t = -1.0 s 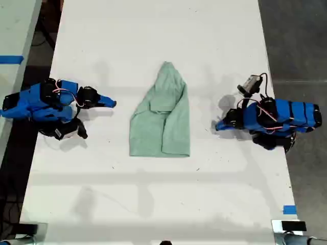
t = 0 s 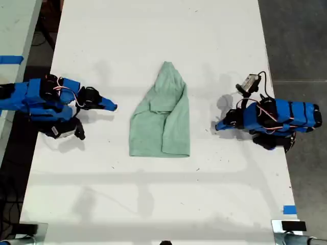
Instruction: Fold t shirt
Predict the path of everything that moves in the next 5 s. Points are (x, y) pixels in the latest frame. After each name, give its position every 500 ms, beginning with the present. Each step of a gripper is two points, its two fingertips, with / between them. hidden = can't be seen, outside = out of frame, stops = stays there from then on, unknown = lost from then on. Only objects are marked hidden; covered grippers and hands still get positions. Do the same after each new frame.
robot's left gripper: (118, 110)/(118, 110) (128, 133)/(136, 133) (135, 135)/(136, 135) (156, 131)/(157, 131) (176, 132)/(183, 135) (155, 106)/(155, 106) (118, 104)/(118, 104) (117, 106)/(117, 106) (116, 106)/(116, 106) (117, 109)/(117, 109) (117, 109)/(117, 109)

